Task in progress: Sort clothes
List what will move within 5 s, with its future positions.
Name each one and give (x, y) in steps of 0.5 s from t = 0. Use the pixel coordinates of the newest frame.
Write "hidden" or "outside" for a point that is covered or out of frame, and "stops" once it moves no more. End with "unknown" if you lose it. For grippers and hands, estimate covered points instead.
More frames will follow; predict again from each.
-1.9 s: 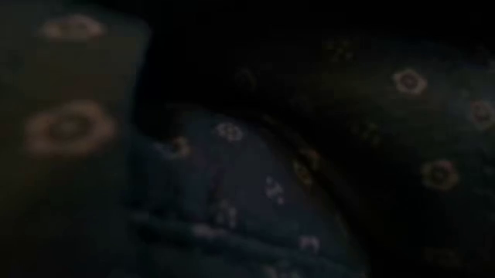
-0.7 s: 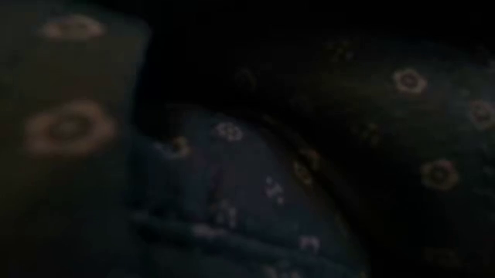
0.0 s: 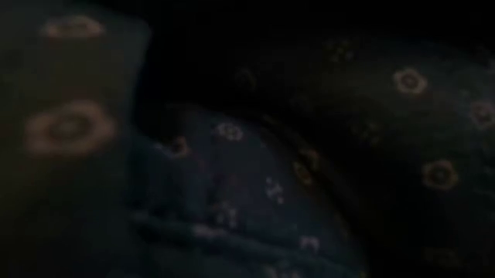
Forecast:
green floral-print garment: (240, 149) (240, 149) (240, 149) (240, 149) (240, 149) (240, 149) (240, 149) (240, 149) (235, 149) (224, 150) (217, 150)

